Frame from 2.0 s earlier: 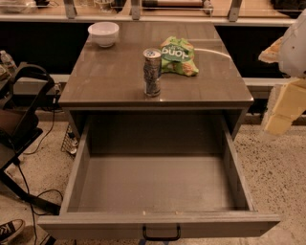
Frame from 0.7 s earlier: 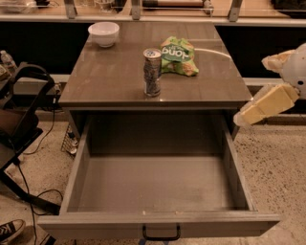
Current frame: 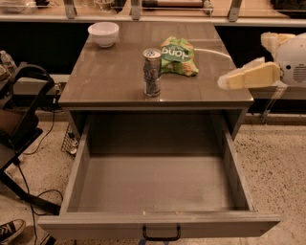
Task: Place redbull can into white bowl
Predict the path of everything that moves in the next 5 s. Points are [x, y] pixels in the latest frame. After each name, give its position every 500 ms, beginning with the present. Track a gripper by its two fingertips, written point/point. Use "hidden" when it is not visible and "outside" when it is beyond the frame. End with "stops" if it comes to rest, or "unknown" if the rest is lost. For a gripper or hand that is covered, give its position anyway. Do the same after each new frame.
robot gripper: [220, 83]/[263, 38] [215, 76]/[259, 38] [211, 78]/[255, 39] [182, 85]/[223, 49] [168, 87]/[207, 52] [159, 81]/[197, 51] [149, 78]/[186, 50] [138, 78]/[174, 52] [129, 73]/[161, 53] [134, 67]/[152, 56] [136, 66]/[150, 57]

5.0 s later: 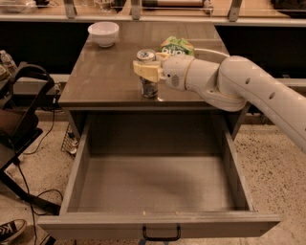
redbull can: [148, 74] [150, 47] [150, 5] [128, 5] [115, 5] [110, 2] [108, 1] [106, 1] [105, 1] [103, 3] [98, 5]
robot gripper: [136, 66]/[150, 57] [137, 53]/[152, 44] outside outside outside outside outside outside outside outside outside

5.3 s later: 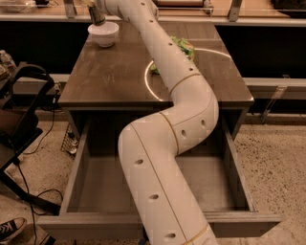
redbull can: [95, 7] [92, 12] [92, 14] [97, 13] [99, 15] [101, 18] [97, 20] [96, 21] [96, 22] [96, 22] [99, 23]
robot gripper: [83, 0]/[97, 0] [79, 3]/[93, 0] [78, 3]/[93, 0] [83, 3]/[98, 0] [87, 5]/[102, 2] [89, 9]/[104, 4] [85, 11]/[100, 7] [85, 14]/[100, 9] [85, 15]/[99, 10] [79, 17]/[103, 9] [68, 21]/[109, 8]

